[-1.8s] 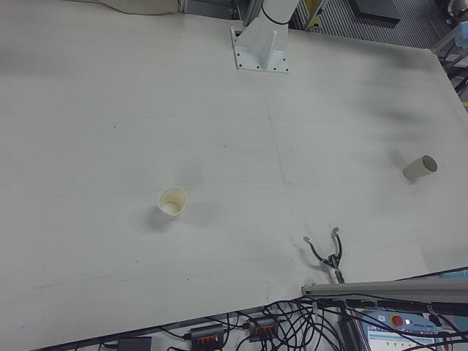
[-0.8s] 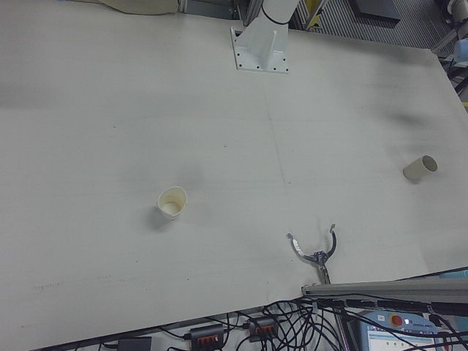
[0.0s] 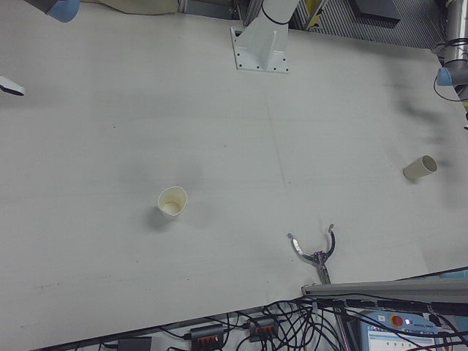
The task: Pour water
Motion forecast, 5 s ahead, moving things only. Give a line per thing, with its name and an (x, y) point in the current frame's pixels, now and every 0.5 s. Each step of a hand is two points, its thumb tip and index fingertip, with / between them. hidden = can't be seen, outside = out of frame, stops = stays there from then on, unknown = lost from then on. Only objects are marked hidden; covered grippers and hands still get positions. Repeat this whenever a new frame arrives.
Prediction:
beige paper cup: (420, 167) (420, 167) (420, 167) (420, 167) (420, 167) (420, 167) (420, 167) (420, 166) (422, 165) (429, 160) (436, 156)
left robot hand: (23, 93)/(0, 165) (37, 103)/(0, 176) (50, 112)/(0, 188) (62, 121)/(0, 199) (65, 123)/(0, 202) (68, 124)/(0, 203) (68, 123)/(0, 203) (68, 123)/(0, 203) (70, 122)/(1, 203) (75, 122)/(4, 206) (80, 122)/(8, 208)
right robot hand: (464, 127)/(467, 172) (450, 133)/(462, 178) (435, 138)/(457, 184) (421, 144)/(451, 189) (414, 147)/(440, 191) (407, 152)/(430, 191) (402, 157)/(422, 186) (401, 159)/(415, 179) (402, 160)/(413, 173) (409, 158)/(419, 169) (416, 157)/(425, 165)

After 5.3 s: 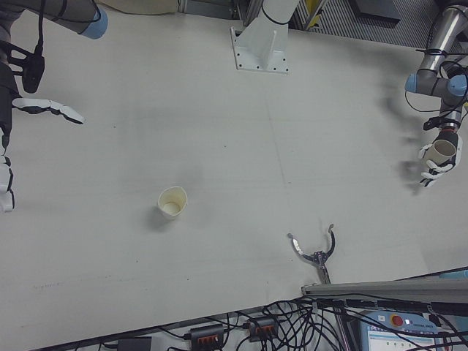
left robot hand: (83, 121)/(10, 209) (97, 130)/(38, 213) (147, 151)/(115, 220) (169, 166)/(149, 226) (167, 175)/(145, 230) (164, 180)/(142, 231) (162, 185)/(138, 232) (168, 183)/(146, 228) (176, 179)/(159, 224) (180, 182)/(166, 226) (182, 187)/(172, 229)

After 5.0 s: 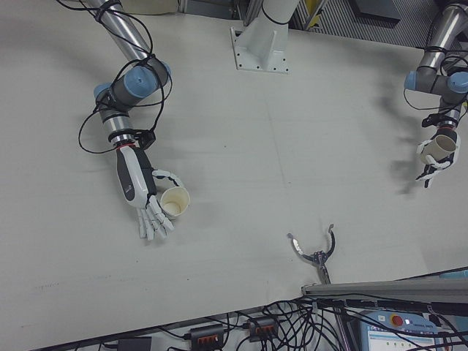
cream paper cup: (175, 202) (175, 198) (175, 194) (174, 189) (174, 183) (185, 174) (203, 162) (222, 150) (245, 132) (272, 108) (282, 104)
beige paper cup: (437, 150) (438, 150) (439, 149) (438, 149) (434, 150) (408, 156) (367, 143) (325, 131) (304, 125) (300, 124) (297, 124)
left robot hand: (182, 187)/(173, 229) (180, 184)/(178, 220) (178, 180)/(184, 211) (176, 177)/(185, 206) (174, 172)/(184, 203) (177, 158)/(195, 196) (194, 148)/(220, 191) (211, 138)/(245, 186) (235, 124)/(275, 165) (264, 106)/(308, 133) (275, 107)/(318, 127)
right robot hand: (418, 152)/(426, 156) (418, 152)/(427, 156) (419, 152)/(427, 156) (419, 151)/(427, 156) (414, 152)/(422, 157) (387, 156)/(394, 162) (348, 143)/(351, 152) (308, 130)/(309, 141) (289, 124)/(288, 136) (286, 123)/(284, 135) (283, 122)/(281, 134)

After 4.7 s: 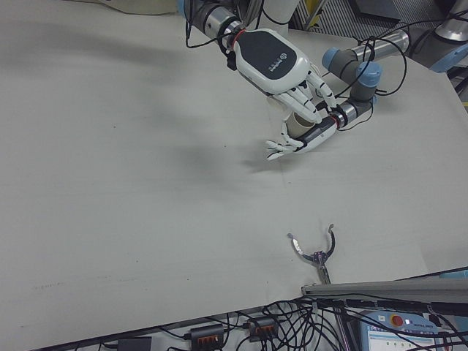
cream paper cup: (282, 99) (282, 106) (283, 113) (269, 115) (237, 131) (201, 156) (165, 181) (166, 187) (167, 193) (167, 198) (167, 198)
beige paper cup: (299, 124) (296, 123) (294, 122) (310, 125) (342, 130) (376, 135) (409, 140) (413, 141) (416, 142) (419, 144) (427, 152)
left robot hand: (274, 100)/(320, 121) (275, 111)/(318, 130) (275, 121)/(316, 139) (266, 112)/(296, 149) (240, 119)/(258, 166) (208, 143)/(216, 187) (176, 167)/(174, 208) (179, 168)/(168, 210) (181, 169)/(162, 212) (184, 168)/(158, 213) (197, 153)/(173, 199)
right robot hand: (284, 123)/(283, 135) (281, 122)/(280, 134) (278, 121)/(278, 133) (293, 125)/(293, 137) (323, 131)/(325, 141) (356, 136)/(360, 144) (388, 142)/(395, 146) (391, 143)/(398, 147) (394, 143)/(401, 148) (398, 145)/(405, 150) (406, 153)/(413, 158)

